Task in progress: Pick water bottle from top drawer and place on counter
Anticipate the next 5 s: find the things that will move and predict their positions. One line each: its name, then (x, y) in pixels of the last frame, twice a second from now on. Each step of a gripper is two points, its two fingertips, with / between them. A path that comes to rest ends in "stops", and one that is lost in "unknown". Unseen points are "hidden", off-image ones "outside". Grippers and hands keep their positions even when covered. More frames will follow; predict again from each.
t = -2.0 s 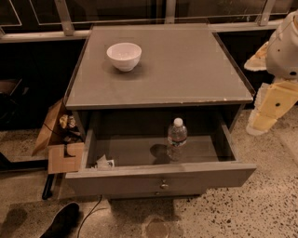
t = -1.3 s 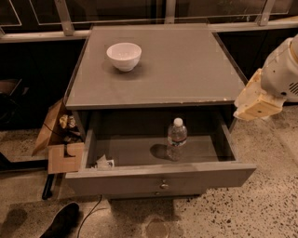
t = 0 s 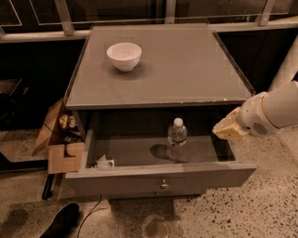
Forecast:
robot gripper with yellow fingers: (216, 133)/(214, 129) (209, 141)/(212, 129) (203, 148)/(210, 129) (197, 153)/(208, 129) (193, 154)/(207, 128) (188, 154)/(203, 126) (181, 152)/(196, 125) (174, 151)/(190, 123) (169, 151)/(185, 121) (166, 147)/(181, 122) (164, 144)/(176, 123)

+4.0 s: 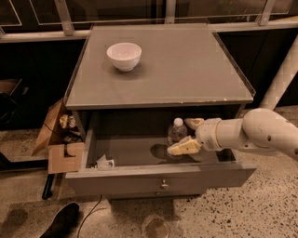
clear plastic water bottle: (177, 140) (177, 140) (176, 140) (176, 140) (175, 139) (173, 132) (169, 115) (169, 106) (172, 82) (172, 64) (169, 57)
robot gripper with yellow fingers: (169, 151)/(185, 121) (166, 147)/(181, 122) (164, 144)/(176, 123) (162, 142)/(173, 125) (162, 138)/(172, 123) (159, 130)/(169, 114) (153, 113)/(164, 97) (153, 103)/(165, 88) (155, 79)/(166, 65) (156, 60)/(167, 47) (153, 53)/(164, 41)

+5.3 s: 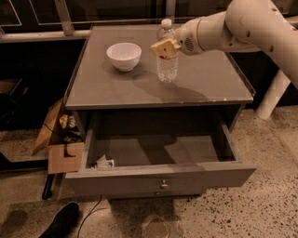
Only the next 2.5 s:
robot gripper with yellow fingers: (152, 47)/(162, 37) (152, 47)/(162, 37) (154, 48)/(163, 38) (154, 48)/(163, 38) (152, 53)/(164, 37) (150, 57)/(165, 36)

